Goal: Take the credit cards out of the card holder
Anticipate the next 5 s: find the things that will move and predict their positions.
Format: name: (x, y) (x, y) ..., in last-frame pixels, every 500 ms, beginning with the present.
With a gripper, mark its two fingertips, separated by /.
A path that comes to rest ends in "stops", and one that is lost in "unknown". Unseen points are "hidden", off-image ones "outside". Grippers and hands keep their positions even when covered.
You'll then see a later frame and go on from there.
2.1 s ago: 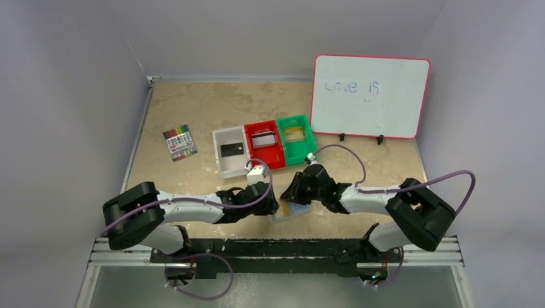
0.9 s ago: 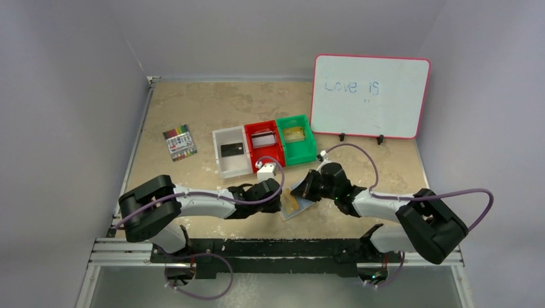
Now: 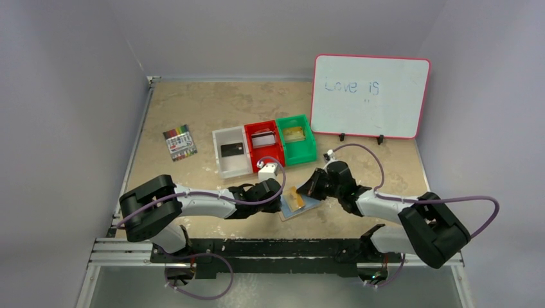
robot's left gripper: (280, 203)/(280, 203) (280, 203)/(280, 203) (280, 203)/(280, 203) (280, 203)/(280, 203) (271, 191)/(282, 192) (261, 175)/(274, 180) (266, 181)/(279, 199) (278, 196)/(284, 215) (284, 205)/(284, 205) stops
robot's right gripper: (297, 191)/(297, 191) (293, 197)/(294, 197) (295, 195)/(295, 195) (307, 188)/(307, 188) (308, 179)/(308, 179) (298, 181)/(298, 181) (291, 195)/(291, 195) (291, 200)/(291, 200) (291, 201)/(291, 201) (291, 204)/(291, 196) (292, 199)/(291, 195)

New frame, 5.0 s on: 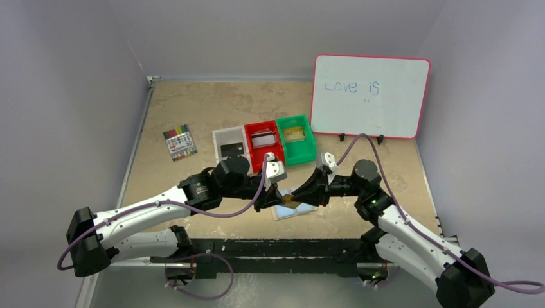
gold credit card: (290, 201) (290, 199) (296, 173) (301, 147) (297, 136) stops
robot's left gripper: (285, 202)/(285, 202) (280, 196)/(284, 206) (240, 158)/(259, 168) (191, 154)/(215, 155) (187, 160)/(211, 159) (189, 159)/(214, 159) (191, 159)/(215, 160) stops
robot's right gripper: (291, 198)/(291, 195) (291, 197)/(291, 197) (298, 171)/(298, 171) (307, 149)/(307, 149) (303, 127)/(303, 127) (292, 124)/(292, 124) (293, 130)/(293, 130) (294, 125)/(294, 125) (294, 128)/(294, 128) (296, 128)/(296, 120) (301, 129)/(308, 115)

